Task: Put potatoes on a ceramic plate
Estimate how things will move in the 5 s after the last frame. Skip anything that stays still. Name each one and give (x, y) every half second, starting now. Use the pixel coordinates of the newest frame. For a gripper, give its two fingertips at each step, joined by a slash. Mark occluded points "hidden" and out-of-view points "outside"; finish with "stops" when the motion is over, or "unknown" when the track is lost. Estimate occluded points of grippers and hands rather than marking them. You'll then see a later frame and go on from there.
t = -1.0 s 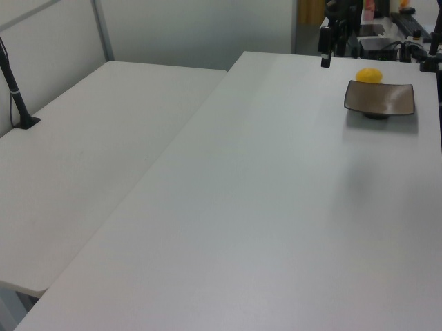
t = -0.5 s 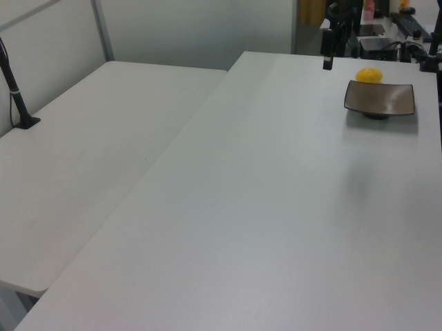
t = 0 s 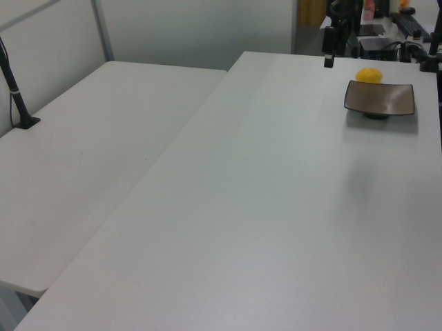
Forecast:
yellow potato: (369, 77) (369, 77) (369, 77) (369, 77) (369, 77) (369, 77) (369, 76) (368, 76) (368, 77) (366, 70) (367, 62)
gripper: (340, 56)/(329, 67) (347, 43)/(334, 54) (357, 27)/(346, 40) (374, 18)/(368, 34) (377, 29)/(376, 47) (380, 48)/(381, 66) (380, 58)/(382, 75) (373, 65)/(375, 83) (370, 73)/(372, 86) (367, 67)/(369, 80) (368, 51)/(368, 65)

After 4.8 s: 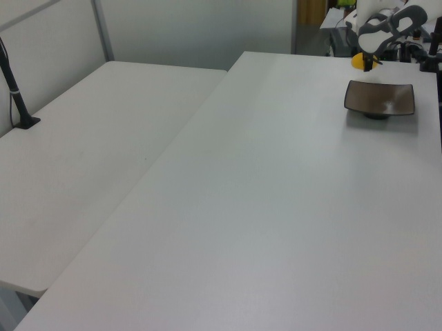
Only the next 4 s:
yellow potato: (365, 61) (370, 62) (374, 63) (367, 76) (370, 89) (380, 99) stops
gripper: (366, 57)/(367, 70) (371, 51)/(371, 64) (376, 61)/(376, 73) (367, 74)/(363, 86) (367, 73)/(362, 88) (367, 66)/(360, 79) (356, 69)/(348, 78) (352, 61)/(341, 69) (344, 65)/(334, 75)

